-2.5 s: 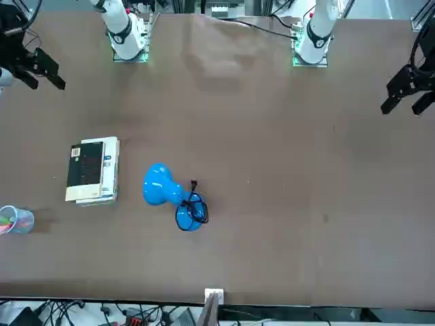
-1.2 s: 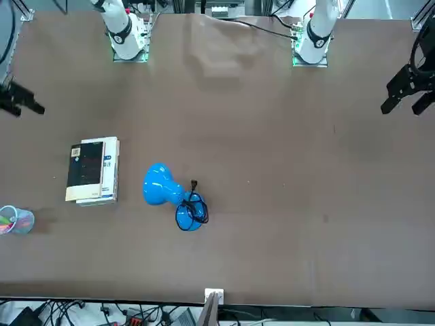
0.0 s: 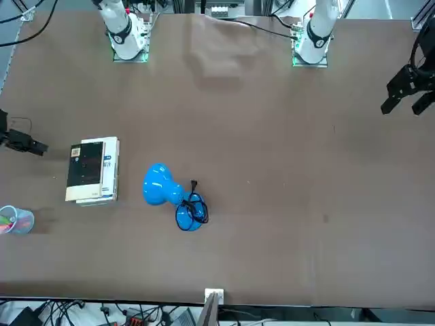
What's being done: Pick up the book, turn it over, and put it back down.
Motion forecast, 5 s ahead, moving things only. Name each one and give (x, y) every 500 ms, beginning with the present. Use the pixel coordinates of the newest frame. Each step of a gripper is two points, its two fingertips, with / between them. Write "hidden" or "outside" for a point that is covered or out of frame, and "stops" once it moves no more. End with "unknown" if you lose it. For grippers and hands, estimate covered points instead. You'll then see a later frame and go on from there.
dark book with cream band: (85, 170) (85, 170) (85, 170) (85, 170) (85, 170) (85, 170) (87, 170) (85, 169) (71, 166) (56, 163) (42, 160)
left gripper: (47, 148)/(41, 154) (58, 159)/(55, 162) (67, 167)/(65, 170) (69, 170)/(67, 172) (71, 171)/(68, 173) (72, 172)/(70, 174) (73, 171)/(72, 174) (72, 170)/(70, 172) (56, 167)/(55, 170) (41, 164)/(39, 167) (28, 162)/(27, 164)

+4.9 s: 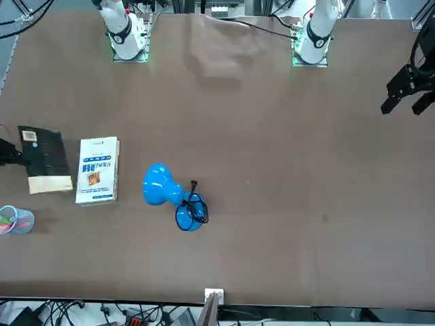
dark book with cream band: (46, 160) (31, 158) (36, 156) (60, 153) (75, 157) (78, 162) (84, 167) (89, 168) (90, 168) stops
left gripper: (29, 162)/(28, 164) (24, 160)/(22, 163) (35, 158)/(34, 160) (61, 156)/(63, 159) (76, 160)/(78, 162) (84, 162)/(86, 165) (92, 163)/(94, 166) (98, 162)/(100, 166) (99, 162)/(101, 166) (101, 162)/(103, 166) (103, 164)/(104, 167)

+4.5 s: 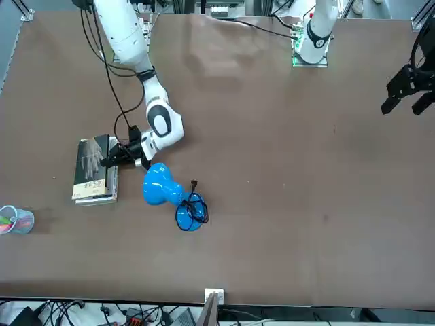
left gripper: (101, 162)/(103, 166) (103, 164)/(104, 167) (102, 164)/(104, 167) (102, 164)/(104, 168) (101, 163)/(106, 168) (101, 161)/(111, 170) stops

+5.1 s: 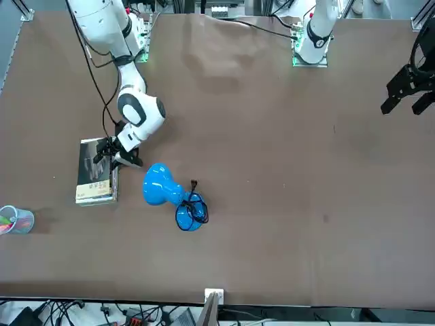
left gripper: (94, 160)/(110, 170) (91, 160)/(109, 170) (90, 160)/(109, 170) (95, 164)/(113, 174) (92, 166)/(112, 176) (90, 164)/(111, 171) (86, 158)/(104, 162) (82, 148)/(77, 151) (78, 138)/(50, 141) (65, 113)/(35, 117) (62, 100)/(33, 103)

